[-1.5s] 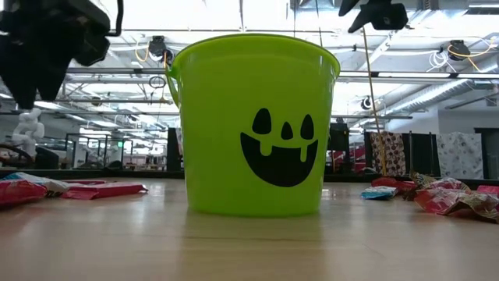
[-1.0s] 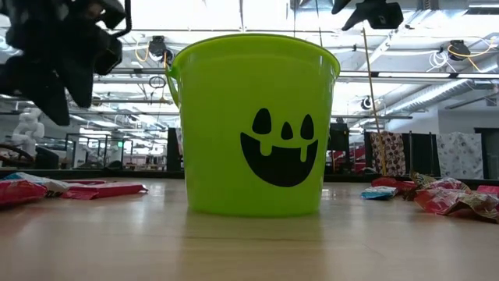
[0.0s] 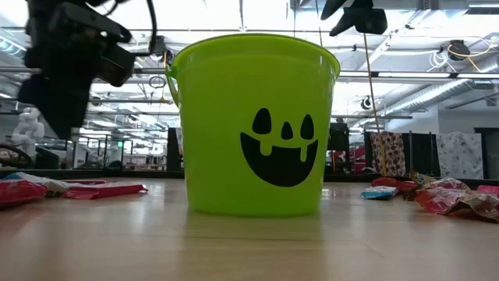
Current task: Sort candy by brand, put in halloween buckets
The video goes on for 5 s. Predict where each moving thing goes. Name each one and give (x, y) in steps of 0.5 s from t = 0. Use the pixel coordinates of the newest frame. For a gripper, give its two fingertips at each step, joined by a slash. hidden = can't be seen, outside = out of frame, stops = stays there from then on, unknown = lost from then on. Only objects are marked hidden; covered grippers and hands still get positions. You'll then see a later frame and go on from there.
red KitKat bar: (78, 183) (78, 183) (78, 183) (78, 183) (78, 183) (82, 177) (101, 145) (120, 113) (123, 129) (115, 176) (114, 186)
robot's left gripper: (69, 139)/(81, 127) (83, 147)/(84, 144) (78, 156)/(77, 156) (71, 169)/(65, 169) (55, 185)/(52, 185) (63, 183)/(59, 185) (78, 170)/(77, 167) (99, 121)/(100, 110) (115, 69)/(116, 52) (99, 106)/(97, 94) (120, 140)/(114, 127)
robot's right gripper: (323, 21)/(330, 35) (321, 13)/(328, 29) (321, 13)/(328, 29) (321, 13)/(328, 29) (320, 19)/(326, 33) (314, 27)/(320, 40) (312, 33)/(317, 44) (310, 39)/(313, 50) (305, 26)/(307, 40) outside (375, 49)/(379, 60)

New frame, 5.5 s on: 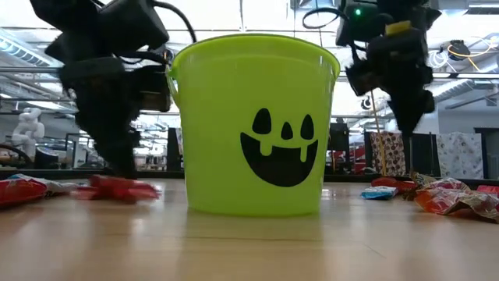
red KitKat bar: (123, 187) (95, 188) (97, 189) (97, 189) (114, 185) (131, 182) (140, 180) (140, 180) (141, 179) (148, 177) (163, 184)
red KitKat bar: (114, 192) (81, 194) (81, 194) (81, 194) (110, 194) (138, 193) stops
robot's left gripper: (133, 186)/(129, 178) (112, 170)/(109, 165) (87, 157)/(84, 153) (83, 170)/(64, 159) (77, 184)/(61, 176) (98, 195)/(97, 194) (120, 155)/(120, 153) (149, 160)/(165, 143) (145, 192)/(168, 176) (153, 193)/(161, 188) (163, 160)/(166, 155)
robot's right gripper: (403, 129)/(407, 137) (399, 115)/(404, 126) (382, 108)/(388, 120) (376, 104)/(382, 117) (375, 104)/(380, 117) (374, 103)/(379, 116) (373, 102)/(378, 116) (365, 99)/(371, 113) stops

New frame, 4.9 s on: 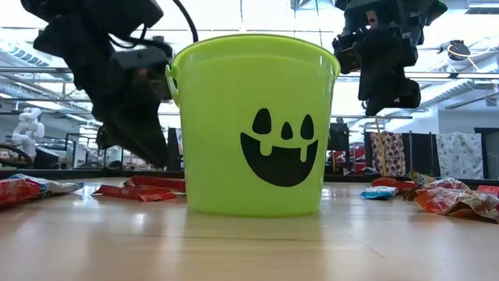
red KitKat bar: (162, 184) (165, 185) (166, 186) (166, 187) (161, 180) (136, 129) (119, 49) hidden hidden hidden (231, 16)
red KitKat bar: (135, 193) (135, 193) (131, 193) (127, 193) (122, 193) (118, 194) stops
robot's left gripper: (164, 165)/(168, 160) (163, 160)/(163, 155) (172, 181)/(165, 178) (170, 195)/(164, 195) (166, 180)/(161, 177) (126, 141)/(117, 128) (133, 31)/(128, 3) outside outside outside (229, 54)/(231, 36)
robot's right gripper: (363, 100)/(369, 113) (361, 101)/(367, 114) (361, 101)/(367, 114) (361, 101)/(367, 114) (361, 101)/(367, 114) (358, 99)/(364, 113) (345, 90)/(351, 105) (329, 76)/(334, 93) (329, 76)/(335, 93) (329, 76)/(335, 93) (349, 82)/(354, 99)

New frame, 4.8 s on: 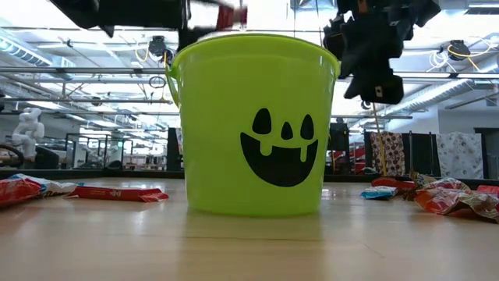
robot's left gripper: (231, 24)/(232, 5) (235, 82)/(239, 64) (235, 59)/(240, 25) (180, 65)/(191, 34) (163, 77)/(176, 49) (163, 79)/(176, 52) (163, 81)/(174, 55) (160, 83)/(172, 58) (162, 84)/(174, 60) (166, 82)/(178, 58) (168, 80)/(180, 56)
robot's right gripper: (343, 79)/(348, 96) (349, 83)/(354, 100) (354, 77)/(360, 94) (433, 128)/(445, 130) (421, 171)/(438, 172) (420, 185)/(437, 187) (435, 191)/(436, 191) (394, 160)/(394, 160) (321, 47)/(321, 47) outside outside

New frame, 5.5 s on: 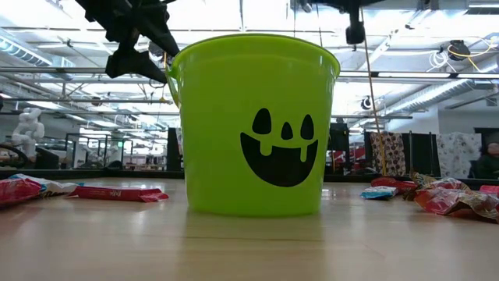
robot's left gripper: (168, 80)/(181, 56) (168, 81)/(181, 58) (168, 81)/(181, 57) (167, 81)/(180, 58) (162, 85)/(176, 62) (146, 78)/(167, 49) (136, 63)/(162, 30) (147, 79)/(175, 40) (147, 82)/(172, 43) (132, 94)/(156, 57) (128, 96)/(151, 60)
robot's right gripper: (306, 2)/(306, 2) (307, 10)/(307, 10) outside outside (267, 28)/(267, 28) outside/(280, 15) outside (411, 77)/(405, 97) (424, 149)/(408, 159) (419, 180)/(406, 186) (406, 169)/(405, 170)

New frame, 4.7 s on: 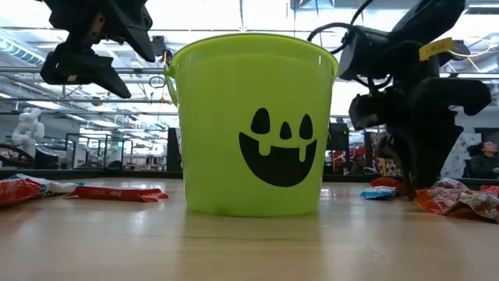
crumpled brown candy packet: (433, 188) hidden hidden hidden (343, 3) hidden hidden hidden (299, 2) hidden hidden
robot's left gripper: (128, 96)/(151, 60) (126, 100)/(148, 66) (133, 104)/(155, 74) (148, 107)/(172, 81) (150, 108)/(175, 82) (152, 107)/(177, 80) (152, 106)/(176, 79) (152, 105)/(176, 78) (145, 105)/(174, 76) (146, 94)/(178, 65) (104, 83)/(141, 52)
robot's right gripper: (420, 190)/(413, 194) (396, 127)/(396, 127) (345, 4)/(346, 4) outside (342, 11)/(342, 11) outside outside outside (288, 27)/(288, 27) (265, 100)/(266, 101) (258, 67)/(267, 83)

